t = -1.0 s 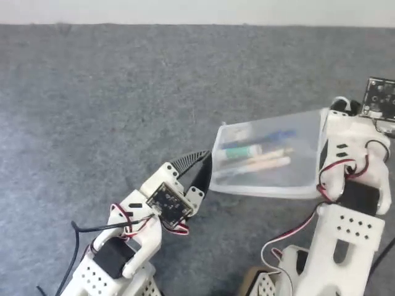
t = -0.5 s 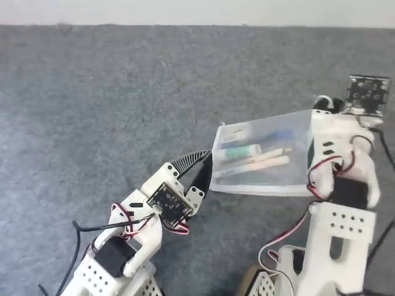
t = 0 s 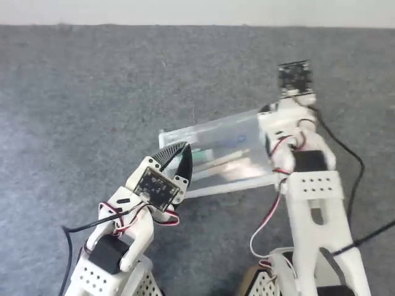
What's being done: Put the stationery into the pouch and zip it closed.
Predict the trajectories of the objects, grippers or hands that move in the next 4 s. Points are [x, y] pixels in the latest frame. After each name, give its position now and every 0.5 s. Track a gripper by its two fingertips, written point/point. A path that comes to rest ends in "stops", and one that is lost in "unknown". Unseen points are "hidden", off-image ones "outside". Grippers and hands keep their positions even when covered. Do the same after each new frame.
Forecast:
left gripper: [186, 142]/[189, 144] [185, 140]/[188, 142] [160, 123]/[164, 124] [132, 121]/[135, 122] [130, 133]/[134, 134] [133, 144]/[136, 145] [134, 168]/[138, 168] [133, 179]/[136, 179] [133, 179]/[136, 179]
right gripper: [266, 107]/[272, 107] [259, 109]/[274, 111] [263, 110]/[268, 110] [268, 113]/[272, 113] [266, 136]/[271, 136] [272, 152]/[277, 152] [277, 181]/[281, 181] [306, 208]/[310, 210] [308, 210]/[312, 211]

